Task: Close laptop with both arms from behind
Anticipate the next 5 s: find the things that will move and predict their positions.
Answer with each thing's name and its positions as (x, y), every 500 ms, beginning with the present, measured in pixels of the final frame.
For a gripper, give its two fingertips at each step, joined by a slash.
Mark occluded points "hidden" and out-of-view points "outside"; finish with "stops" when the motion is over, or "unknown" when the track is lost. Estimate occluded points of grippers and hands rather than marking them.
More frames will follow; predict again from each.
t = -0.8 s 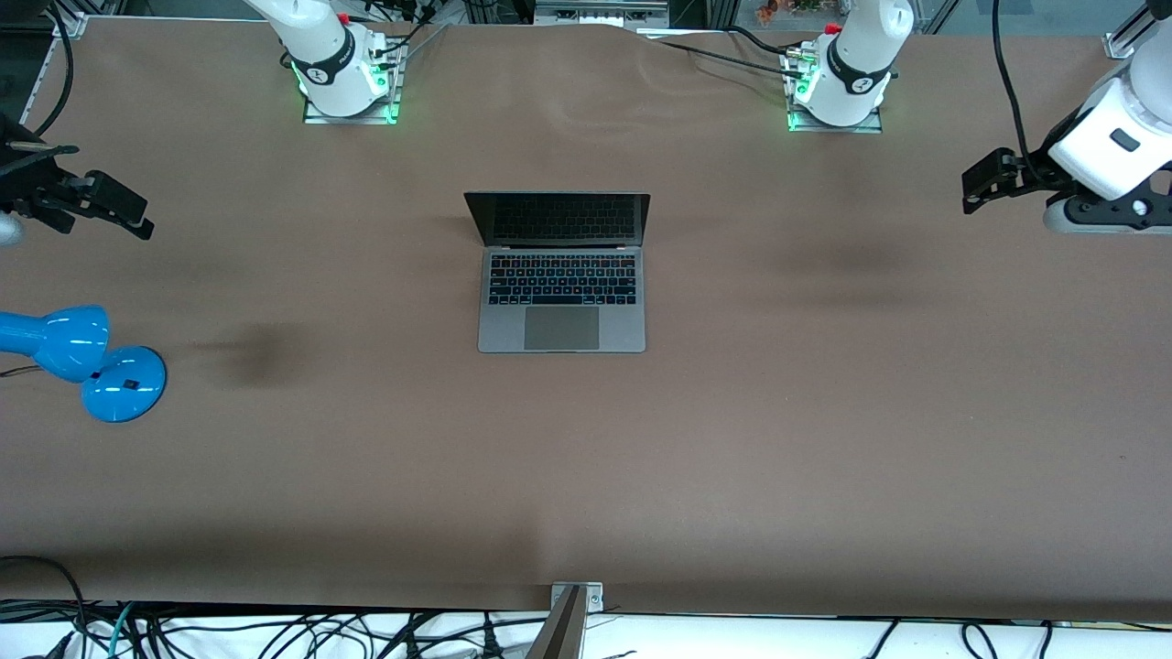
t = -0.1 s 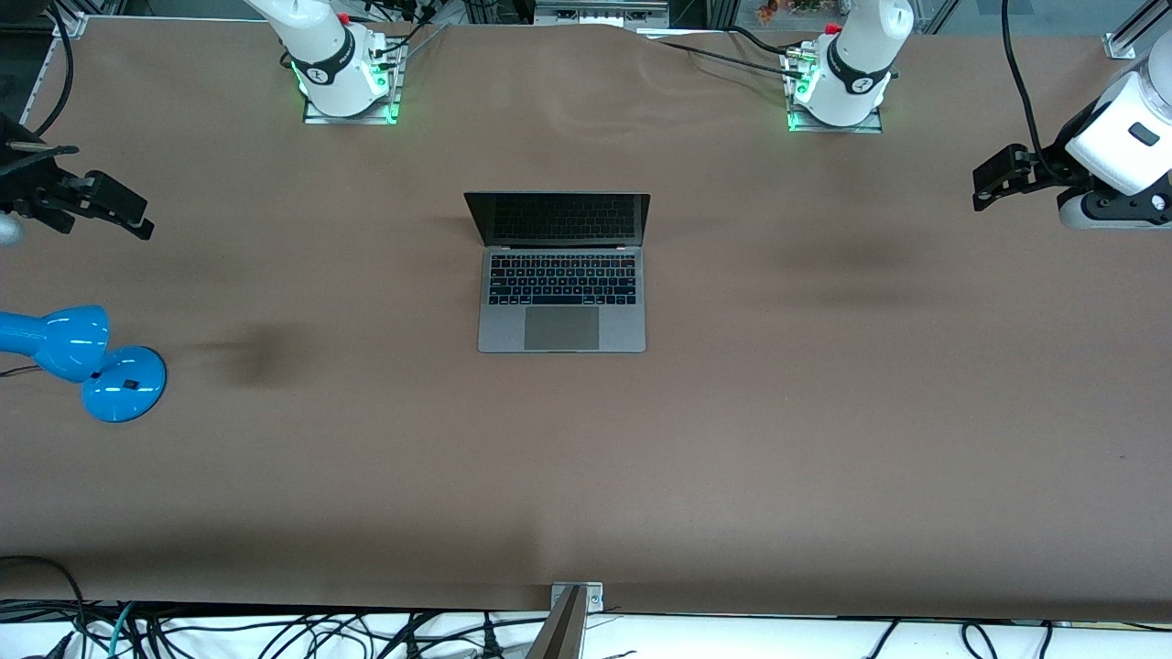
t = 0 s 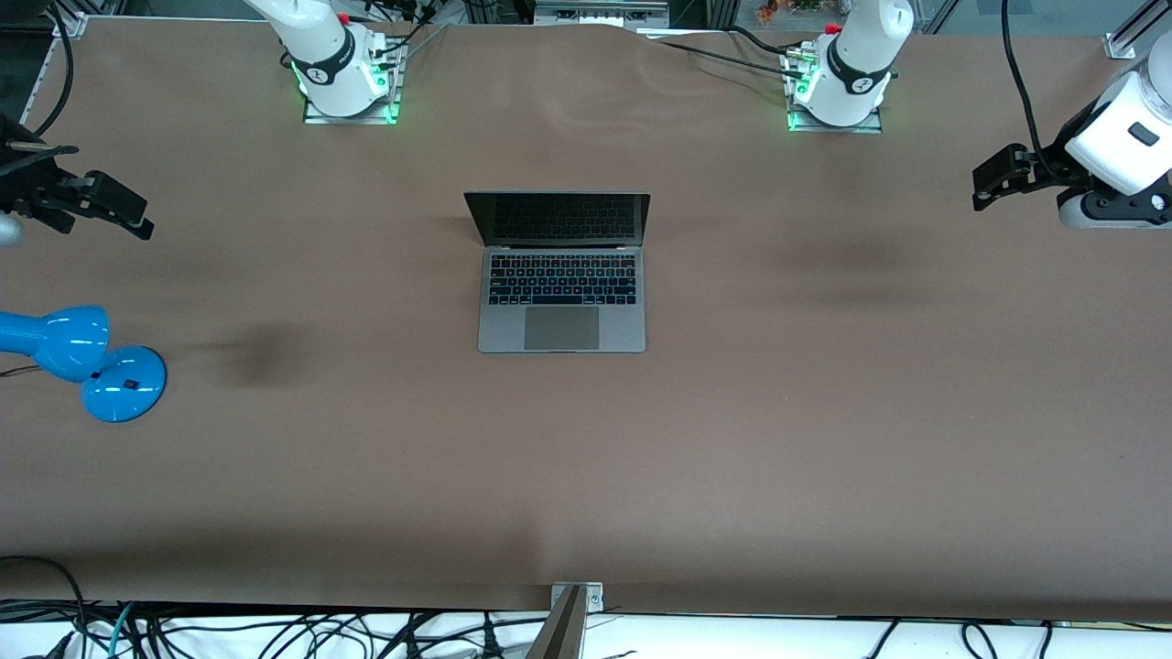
robot's left gripper: (978, 203)/(1056, 203) (964, 197)/(1042, 199) (901, 181)/(970, 191) (791, 152)/(860, 156) (696, 124)/(760, 133) (640, 116)/(700, 116) (612, 119)/(660, 116) (637, 122)/(642, 121) (638, 144)/(639, 144) (637, 187)/(638, 187) (636, 222)/(636, 222)
robot's right gripper: (73, 227)/(146, 233) (73, 227)/(146, 233) (73, 227)/(146, 233) (73, 227)/(146, 233) (94, 219)/(166, 223) (235, 182)/(302, 172) (372, 164)/(433, 156) (457, 156)/(481, 152) (480, 171)/(480, 170) (479, 193)/(479, 193) (475, 229)/(475, 229)

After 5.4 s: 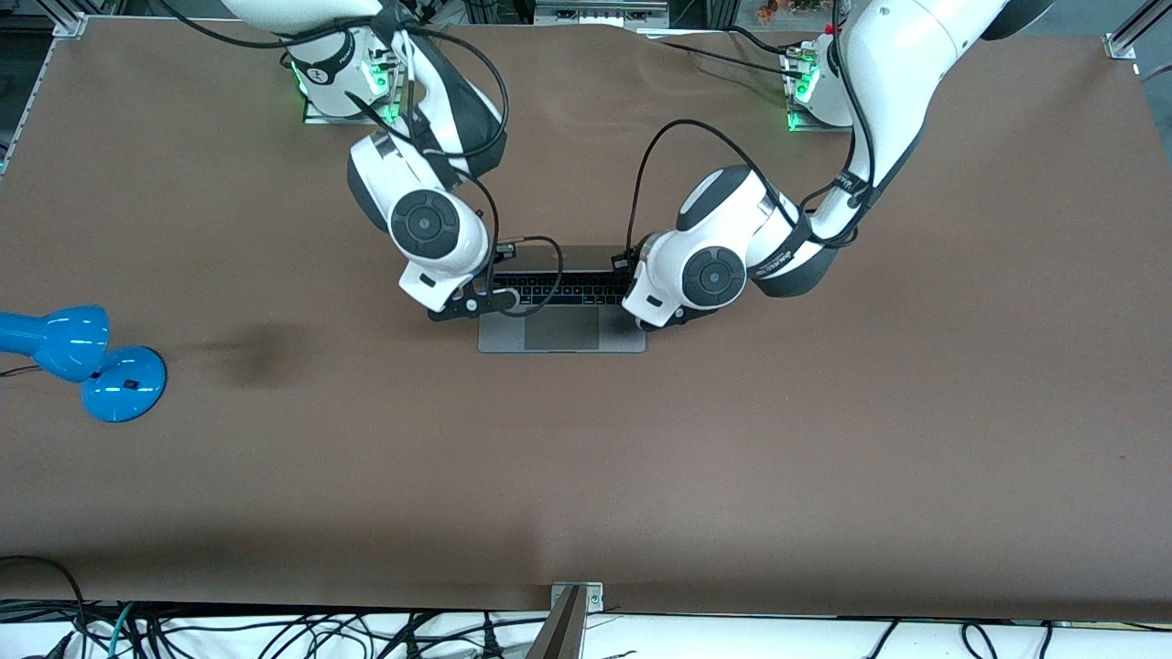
robot's left gripper: (636, 249)/(637, 249) (639, 274)/(639, 274) (643, 294)/(644, 294) (640, 308)/(640, 308) (641, 312)/(642, 312) (659, 317)/(691, 306) (730, 259)/(794, 246) (785, 216)/(854, 208) (873, 217)/(943, 217) (964, 213)/(1036, 220) (971, 201)/(1044, 208)
robot's right gripper: (480, 262)/(481, 262) (485, 300)/(486, 299) (482, 319)/(482, 319) (489, 335)/(489, 335) (484, 351)/(489, 350) (408, 362)/(452, 360) (299, 340)/(360, 346) (168, 322)/(238, 328) (67, 226)/(146, 230) (94, 217)/(169, 223) (96, 221)/(170, 227)

